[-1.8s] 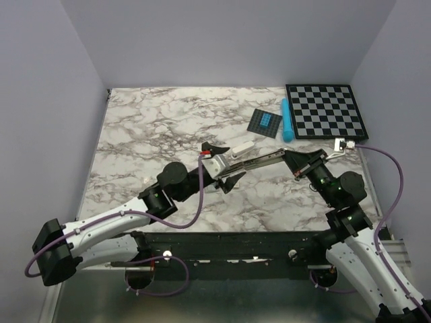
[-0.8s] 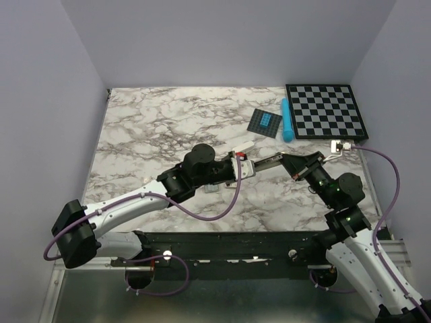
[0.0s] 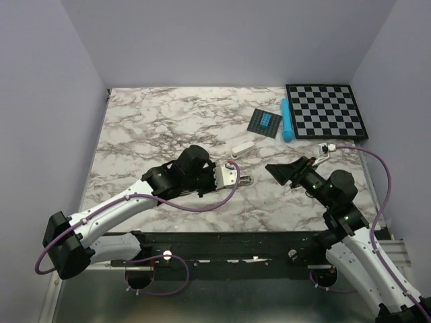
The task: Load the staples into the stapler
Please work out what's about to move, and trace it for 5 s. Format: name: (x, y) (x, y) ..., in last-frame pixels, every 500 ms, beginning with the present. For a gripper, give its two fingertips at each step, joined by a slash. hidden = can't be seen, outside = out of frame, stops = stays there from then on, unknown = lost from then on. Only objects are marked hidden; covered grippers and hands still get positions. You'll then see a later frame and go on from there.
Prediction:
long metal stapler: (213, 187) (197, 205) (196, 207) (196, 207) (196, 207) (194, 202) (194, 193) (197, 179) (203, 177) (198, 178) (196, 178)
robot's left gripper: (221, 182)/(221, 186) (207, 201)/(207, 205) (206, 200)/(205, 213) (194, 162)/(204, 184) (144, 140)/(172, 143) (123, 146)/(151, 141) (119, 146)/(147, 140) stops
robot's right gripper: (268, 165)/(277, 165) (267, 172)/(280, 170) (261, 179)/(274, 175) (251, 186)/(262, 180) (228, 196)/(239, 184) (222, 210)/(228, 198) (210, 201)/(212, 199) (207, 195)/(209, 194) (218, 196)/(221, 194) (207, 196)/(210, 195) (197, 193)/(213, 184)

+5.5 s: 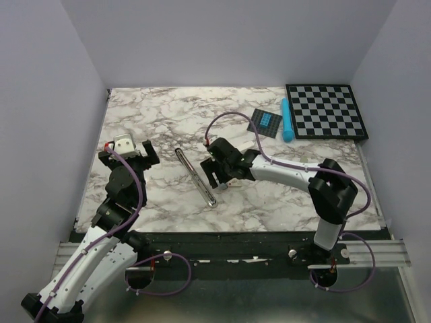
small white staple box: (234, 183) (234, 183) hidden hidden hidden (247, 173) stops
robot's right gripper: (211, 183)/(226, 173) (212, 190)/(224, 181) (216, 194)/(227, 187) (226, 188)/(237, 181) (227, 180)/(237, 173) (217, 180)/(223, 176) (215, 184)/(219, 181) (217, 186)/(220, 184) stops

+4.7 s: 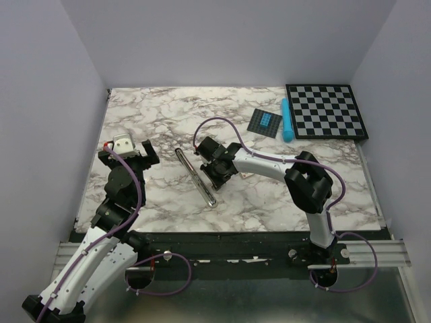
robot's right gripper: (216, 188)/(218, 186) (217, 186)/(220, 184) (216, 188)/(218, 186) (217, 187)/(221, 184) (218, 186)/(219, 185) (216, 179)/(217, 179) (216, 185)/(219, 182) (216, 188)/(219, 186) (217, 186)/(217, 186) (235, 180)/(235, 180) (252, 189)/(253, 189)

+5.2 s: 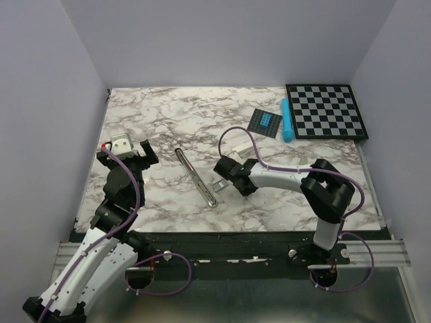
robot's right gripper: (251, 190)/(252, 189) (247, 191)/(251, 189) (241, 195)/(243, 194) (235, 199)/(240, 196) (241, 197)/(241, 197) (241, 201)/(245, 198) (235, 204)/(246, 197) (240, 204)/(246, 200) (245, 201)/(251, 198) (245, 198)/(247, 197) (253, 190)/(254, 189)

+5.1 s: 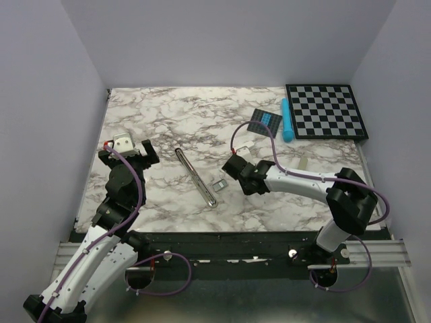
robot's right gripper: (251, 188)/(254, 186) (248, 190)/(252, 188) (247, 193)/(253, 191) (245, 192)/(251, 189) (245, 193)/(248, 192) (244, 188)/(246, 188) (223, 176)/(225, 175) (204, 182)/(205, 181) (203, 183)/(204, 182) stops

